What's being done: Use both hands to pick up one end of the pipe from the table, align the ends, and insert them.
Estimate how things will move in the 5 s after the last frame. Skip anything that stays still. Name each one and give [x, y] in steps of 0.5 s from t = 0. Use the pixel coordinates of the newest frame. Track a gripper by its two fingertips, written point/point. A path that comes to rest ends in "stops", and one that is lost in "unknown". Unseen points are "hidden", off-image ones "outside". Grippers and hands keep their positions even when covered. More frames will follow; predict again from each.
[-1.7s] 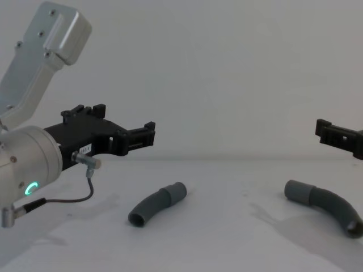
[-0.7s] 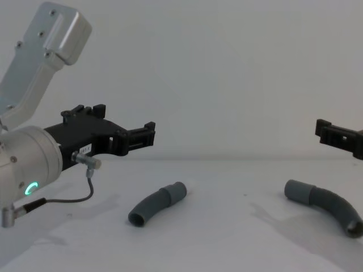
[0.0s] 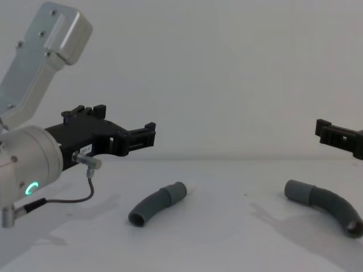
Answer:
robot's left gripper: [105, 109]/[152, 128] [107, 131]/[152, 152] [111, 153]/[152, 180] [124, 161]/[162, 188] [139, 169]/[177, 194] [145, 177]/[183, 200] [143, 181]/[181, 204] [144, 186]/[182, 208] [147, 191]/[182, 211] [155, 198]/[173, 207] [158, 199]/[170, 206]
robot's right gripper: [318, 123]/outside [318, 123]/outside [318, 123]/outside [318, 123]/outside [318, 123]/outside [318, 123]/outside [318, 123]/outside [318, 123]/outside [318, 123]/outside [318, 123]/outside [319, 137]/outside

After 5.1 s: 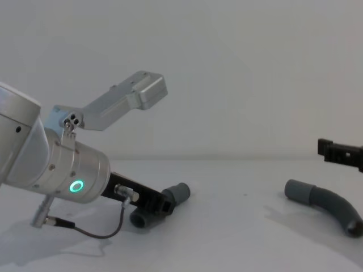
gray hose with white connector: [161, 203] [161, 203] [161, 203] [161, 203] [161, 203] [161, 203] [161, 203] [161, 203] [161, 203] [160, 199] [157, 165]
gray hose with socket end: [327, 204] [327, 204] [327, 204] [327, 204] [327, 204] [326, 204] [326, 204] [324, 206] [322, 208] [316, 203] [301, 171]
robot's left gripper: [158, 199]/[170, 206] [158, 199]/[170, 206] [158, 199]/[170, 206] [158, 199]/[170, 206] [158, 199]/[170, 206] [158, 199]/[170, 206] [158, 199]/[170, 206] [158, 199]/[170, 206] [158, 199]/[170, 206] [157, 197]/[170, 203] [154, 164]/[167, 171]
robot's right gripper: [319, 142]/outside [318, 167]/[359, 156] [314, 178]/[352, 165] [307, 188]/[343, 174] [301, 194]/[336, 182] [297, 201]/[332, 188] [298, 204]/[329, 192] [305, 203]/[321, 196] [312, 201]/[318, 198] [308, 198]/[315, 196] [293, 166]/[299, 164]

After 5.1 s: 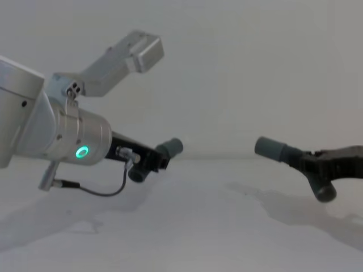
gray hose with white connector: [156, 158] [153, 133] [147, 129] [150, 125] [157, 122] [165, 124] [169, 131] [172, 137] [176, 141] [181, 143] [183, 144]
gray hose with socket end: [298, 164] [294, 143] [302, 146] [307, 154] [309, 162] [308, 166] [306, 161] [303, 152] [299, 148] [294, 148] [293, 146]
robot's left gripper: [153, 155]/[165, 161] [149, 129]/[161, 136] [143, 126]/[153, 134] [143, 122]/[151, 131] [154, 119]/[160, 128] [162, 122]/[167, 131] [165, 129]/[169, 138] [167, 136]/[171, 145] [173, 138]/[177, 147] [178, 141]/[182, 150] [181, 144]/[184, 153]
robot's right gripper: [290, 157]/[296, 155] [286, 135]/[290, 132] [293, 139]/[295, 134] [299, 147]/[300, 140] [301, 157]/[301, 149] [299, 161]/[299, 153] [298, 158]/[297, 150] [294, 146]/[294, 138] [289, 143]/[289, 135] [283, 142]/[283, 134] [281, 139]/[281, 132]

